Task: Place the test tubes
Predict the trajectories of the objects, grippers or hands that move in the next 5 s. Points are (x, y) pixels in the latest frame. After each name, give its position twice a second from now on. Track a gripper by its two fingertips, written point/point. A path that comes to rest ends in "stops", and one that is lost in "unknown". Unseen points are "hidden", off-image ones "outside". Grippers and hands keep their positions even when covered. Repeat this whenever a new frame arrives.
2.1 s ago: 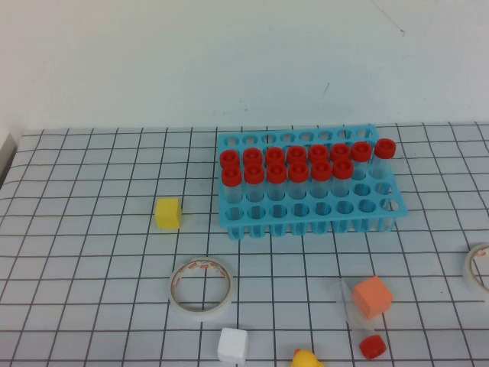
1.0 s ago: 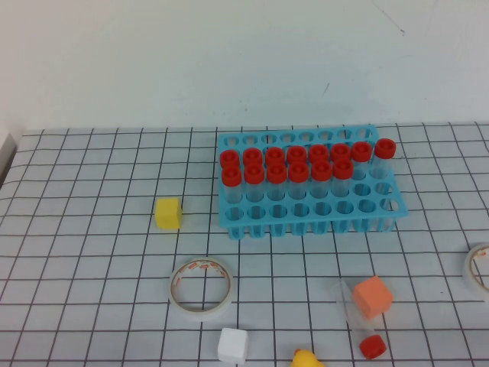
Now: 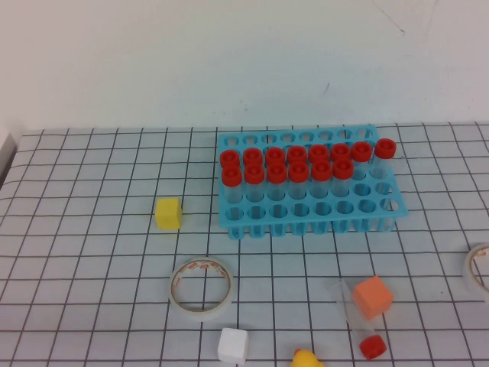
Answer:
clear test tube with red cap: (360, 319) (360, 319) (360, 319) (360, 319) (360, 319) (360, 319) (360, 319) (358, 318) (371, 319) (388, 320) (388, 320)
left gripper: outside outside outside (8, 346)/(16, 350) (13, 353)/(22, 356) (13, 354)/(23, 357) (13, 353)/(23, 356) (12, 350)/(22, 353) (12, 349)/(21, 352) (12, 349)/(21, 352) (17, 355)/(27, 358)
right gripper: outside outside outside (358, 332)/(382, 322) (352, 347)/(377, 335) (351, 357)/(377, 344) (357, 357)/(381, 344) (352, 361)/(375, 345) (371, 342)/(397, 336) (397, 317)/(426, 324) (381, 308)/(402, 297)

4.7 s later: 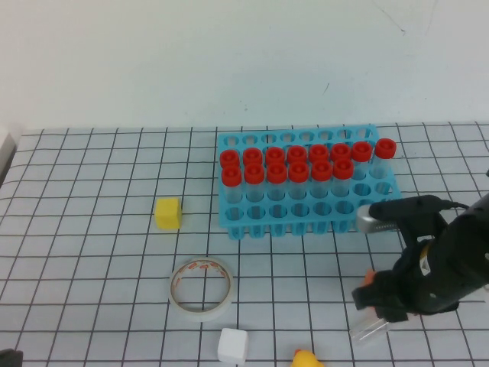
clear test tube with red cap: (388, 320) (388, 320) (386, 311) (406, 319) (420, 291) (366, 152) (185, 195) (143, 221) (132, 226) (125, 208) (135, 165)
orange cube: (376, 291) (376, 291) (369, 281) (369, 280) (369, 280) (369, 280) (369, 280) hidden hidden hidden (369, 280)
left gripper: (12, 350)/(21, 353) (21, 359)/(31, 361) (21, 359)/(31, 361) (24, 358)/(35, 360) (35, 342)/(45, 346) (57, 261)/(70, 272) (30, 182)/(62, 208) (62, 180)/(116, 219) (94, 176)/(135, 211) (92, 156)/(129, 187) (101, 113)/(138, 140)
right gripper: (387, 315)/(409, 304) (377, 303)/(397, 293) (375, 318)/(398, 306) (396, 328)/(417, 317) (412, 309)/(425, 291) (358, 200)/(359, 159) (171, 212)/(196, 179) (128, 243)/(148, 205) (116, 250)/(138, 210) (199, 217)/(232, 164) outside

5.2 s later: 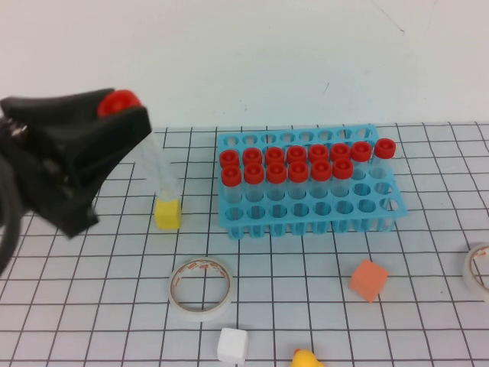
clear test tube with red cap: (145, 144) (164, 89) (164, 67) (248, 91) (341, 99) (375, 133) (376, 146) (374, 156) (375, 159) stops
left gripper: (112, 94)/(147, 118) (138, 40)/(169, 58) (145, 22)/(176, 41) (235, 52)/(266, 69) (331, 63)/(363, 79) (365, 100)/(395, 115) (368, 116)/(396, 132) (368, 128)/(393, 144) (370, 132)/(395, 147) (370, 133)/(394, 148) (366, 134)/(390, 149)

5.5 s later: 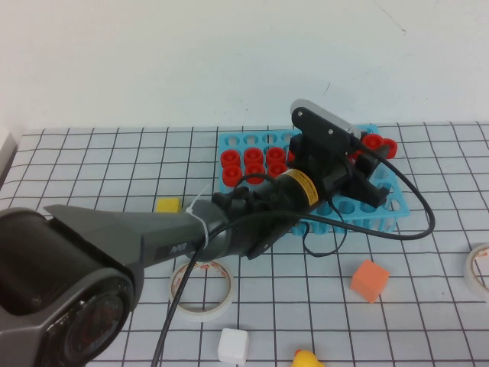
clear test tube with red cap: (370, 162) (368, 167) (366, 173) (364, 178) stops
left gripper: (363, 136)/(385, 150) (356, 108)/(377, 123) (349, 80)/(369, 96) (342, 52)/(361, 69) outside outside (34, 227)/(47, 239) outside outside outside outside

